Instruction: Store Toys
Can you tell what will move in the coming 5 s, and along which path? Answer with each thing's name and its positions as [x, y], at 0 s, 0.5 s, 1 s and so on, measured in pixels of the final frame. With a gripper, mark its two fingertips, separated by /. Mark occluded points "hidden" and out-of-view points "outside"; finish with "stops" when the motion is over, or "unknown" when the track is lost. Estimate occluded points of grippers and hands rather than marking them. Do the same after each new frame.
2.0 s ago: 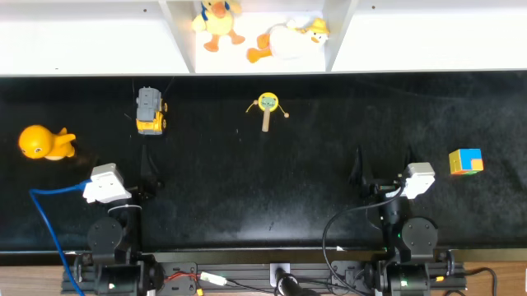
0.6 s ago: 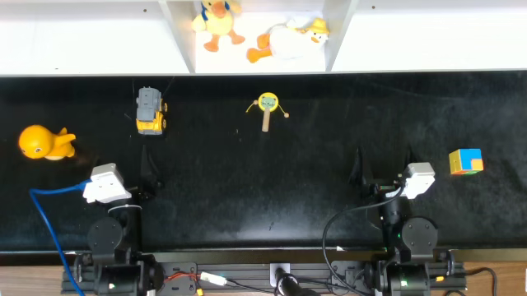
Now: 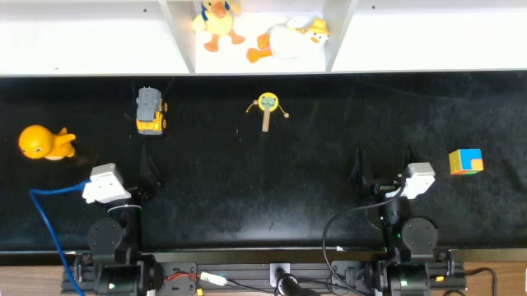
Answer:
robot's left gripper: [102, 156]/[145, 146] [59, 184]/[103, 158] outside/[44, 168] outside/[18, 180] outside/[24, 161] [8, 158]/[51, 144] [17, 157]/[59, 145] [24, 156]/[65, 146] [26, 144]/[60, 137] [34, 140]/[56, 136] [37, 138]/[50, 135]

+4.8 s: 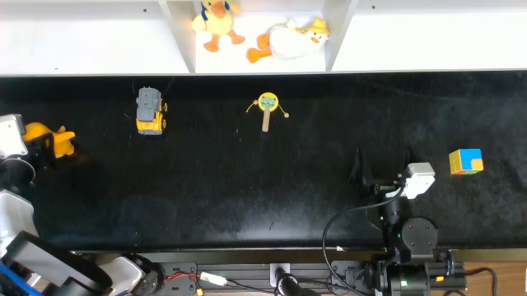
yellow rubber duck: [46, 141] [43, 134] [40, 80] [34, 54] [37, 44] [44, 42] [47, 41] [46, 39] [46, 35] stops
robot's left gripper: [36, 139]/[52, 135] [35, 132]/[45, 130] [31, 78]/[41, 77] [21, 56]/[29, 55] [27, 42]/[34, 40] [37, 40]/[45, 39] [38, 40]/[48, 38] [31, 36]/[49, 34] [32, 32]/[59, 29] [25, 33]/[66, 29] [33, 42]/[72, 37]

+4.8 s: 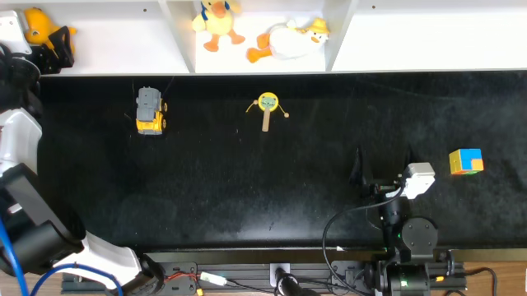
yellow and grey toy truck: [151, 112] [151, 112] [151, 112] [151, 112] [151, 112] [151, 112] [151, 112] [150, 111] [149, 110] [142, 106] [133, 86]
robot's left gripper: [25, 33]/[66, 29] [22, 58]/[64, 50] [33, 91]/[81, 87] [97, 82]/[140, 89] [121, 98]/[161, 98] [128, 106]/[166, 106] [135, 110]/[171, 110] [140, 108]/[163, 108] [141, 106]/[160, 106] [137, 113]/[156, 112] [117, 72]/[139, 71]

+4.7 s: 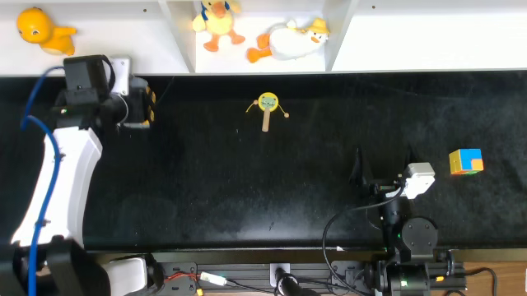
yellow and grey toy truck: [137, 103] [130, 75] [127, 54] [130, 47] stops
robot's left gripper: [126, 97]/[147, 97] [116, 62]/[138, 62] [116, 49]/[137, 48] [119, 42]/[140, 41] [113, 43]/[148, 41] [105, 55]/[148, 53] [93, 98]/[141, 95] [79, 137]/[131, 130] [81, 148]/[132, 140] [97, 172]/[143, 162] [100, 158]/[144, 148]

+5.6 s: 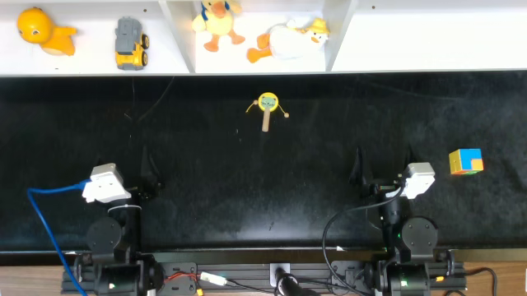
robot's right gripper: [360, 148]/[403, 146] [360, 148]/[403, 146] [360, 148]/[403, 146] [360, 148]/[403, 146] [356, 148]/[392, 147] [346, 152]/[371, 150] [333, 149]/[367, 145] [290, 141]/[325, 126] [262, 143]/[294, 129] [246, 142]/[276, 133] [239, 125]/[271, 119]

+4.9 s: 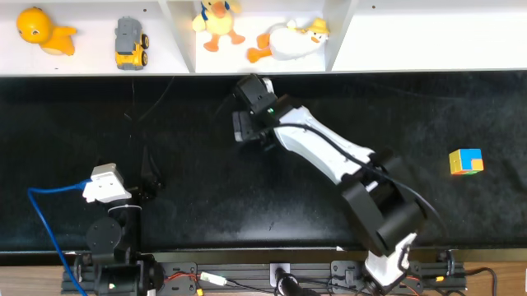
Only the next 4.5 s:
yellow rattle drum: hidden hidden hidden hidden hidden hidden [382, 80] [383, 62] [380, 41] [377, 32]
robot's right gripper: [242, 129]/[273, 123] [246, 124]/[266, 121] [255, 125]/[261, 124] [258, 129]/[258, 129] [278, 134]/[278, 134] [343, 130]/[344, 130] [383, 100]/[383, 100] [377, 81]/[377, 81] [376, 61]/[376, 61] [375, 53]/[375, 53]

